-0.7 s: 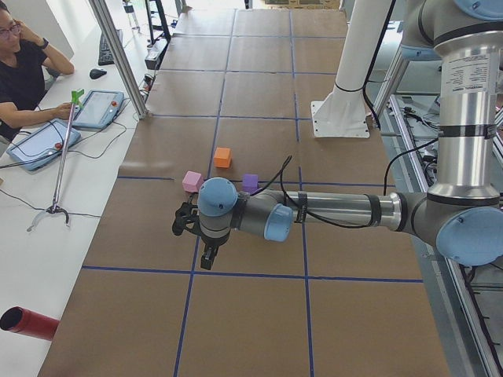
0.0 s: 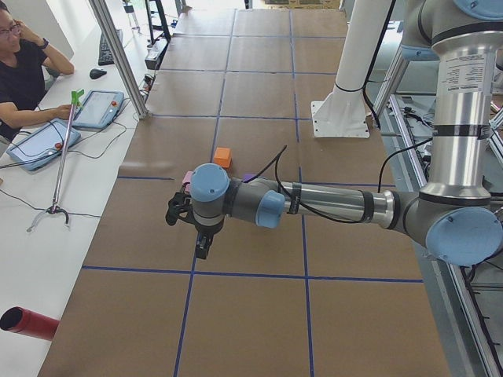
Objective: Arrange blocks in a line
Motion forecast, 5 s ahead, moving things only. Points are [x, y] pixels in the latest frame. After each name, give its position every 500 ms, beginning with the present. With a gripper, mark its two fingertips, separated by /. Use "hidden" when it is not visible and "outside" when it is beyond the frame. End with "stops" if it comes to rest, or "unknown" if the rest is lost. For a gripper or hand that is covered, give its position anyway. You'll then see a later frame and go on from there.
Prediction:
black robot gripper: [200, 258]/[204, 249] [192, 193]/[192, 186] [196, 168]/[195, 162] [207, 164]/[206, 158] [218, 160]/[216, 154] [221, 160]/[220, 154] [222, 163]/[220, 157] [219, 161]/[218, 155] [216, 158]/[216, 152] [214, 156]/[214, 151] [215, 163]/[213, 157]

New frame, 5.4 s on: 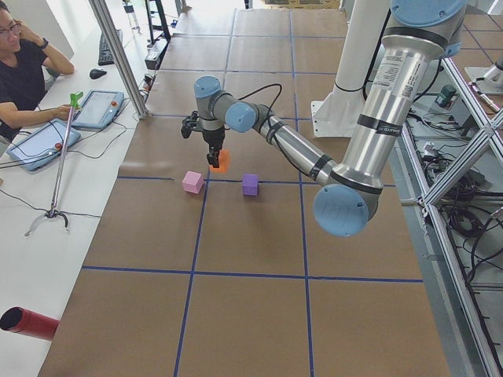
orange block: [219, 161] [218, 169] [218, 177] [220, 180] [221, 184] stops
black robot gripper: [215, 167]/[212, 162] [215, 176]/[212, 170] [215, 183]/[212, 178] [215, 187]/[213, 181] [216, 191]/[214, 184] [209, 185]/[209, 179] [203, 196]/[205, 191] [202, 243]/[207, 237] [202, 290]/[208, 284] [203, 303]/[209, 297] [204, 301]/[208, 294]

